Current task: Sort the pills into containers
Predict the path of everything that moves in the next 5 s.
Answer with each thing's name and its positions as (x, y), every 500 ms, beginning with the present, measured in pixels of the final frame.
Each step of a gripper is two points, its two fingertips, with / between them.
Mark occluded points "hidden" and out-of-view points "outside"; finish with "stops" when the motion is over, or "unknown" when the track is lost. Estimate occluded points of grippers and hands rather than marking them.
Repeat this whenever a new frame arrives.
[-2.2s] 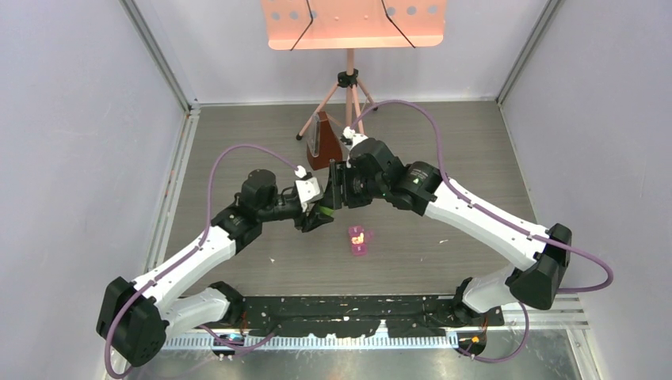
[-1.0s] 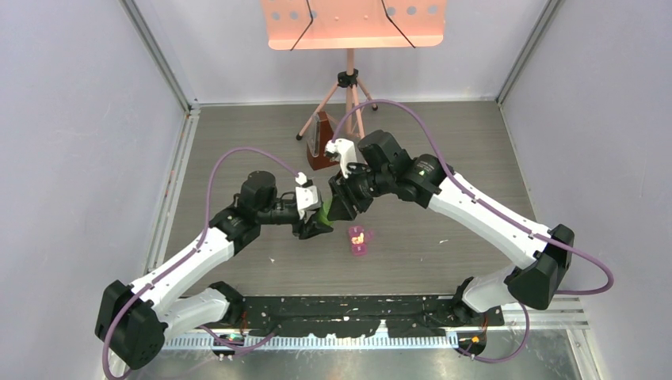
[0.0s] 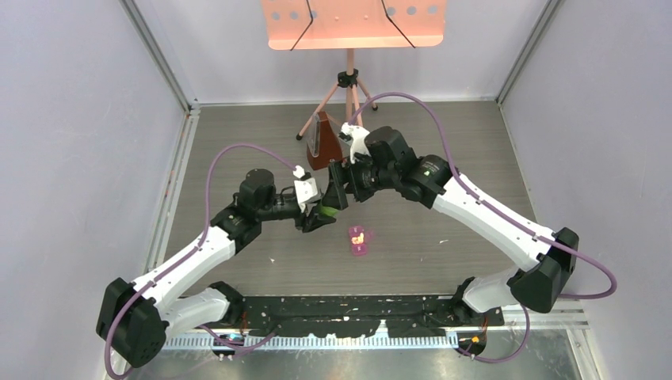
green pill bottle: (330, 207) (329, 209) (329, 211) (328, 211) (328, 206) (327, 199) (348, 190) (398, 195) (428, 211) stops
left gripper: (336, 220)/(330, 202) (336, 224)/(329, 203) (335, 227)/(329, 204) (334, 227)/(328, 204) (332, 221)/(327, 201) (330, 215)/(325, 197) (326, 207)/(313, 184) (322, 194)/(300, 171) (320, 201)/(300, 177) (325, 216)/(302, 186) (335, 224)/(312, 192)
right gripper: (324, 204)/(342, 209) (326, 208)/(347, 214) (328, 213)/(349, 219) (327, 214)/(347, 220) (323, 210)/(339, 213) (324, 209)/(340, 207) (344, 194)/(359, 197) (392, 189)/(407, 195) (417, 204)/(436, 210) (417, 202)/(437, 210) (402, 207)/(421, 212)

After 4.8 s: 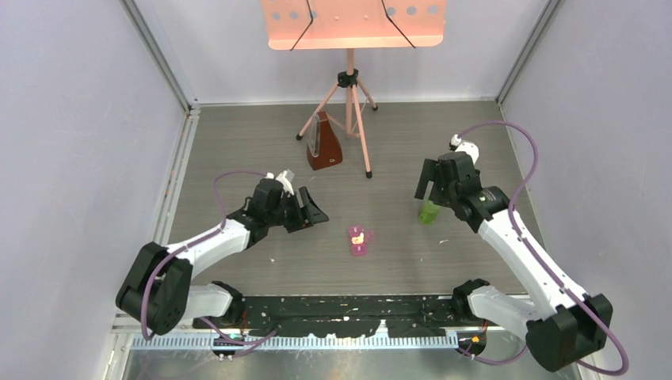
left gripper: (328, 219)/(304, 188) (344, 230)/(322, 196) (350, 226)/(326, 193) (353, 228)/(330, 195) stops
right gripper: (417, 197)/(438, 205) (383, 219)/(399, 220) (370, 225)/(386, 225) (367, 228)/(382, 228) (365, 230)/(380, 230) (365, 232)/(378, 232) (365, 233)/(378, 233) (364, 234)/(376, 234) (363, 235)/(375, 235) (365, 237)/(375, 236) (360, 231)/(374, 231)

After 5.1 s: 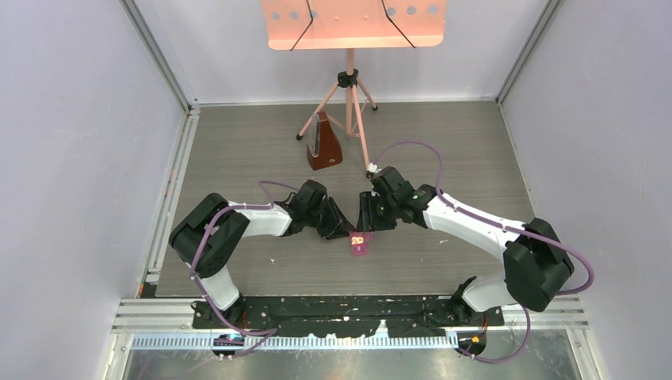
right gripper: (359, 230)/(374, 230) (377, 221)/(388, 223) (370, 230)/(381, 231) (363, 229)/(376, 230) (372, 227)/(384, 229) (377, 229)/(389, 231) (371, 234)/(382, 236) (364, 240)/(376, 241) stops

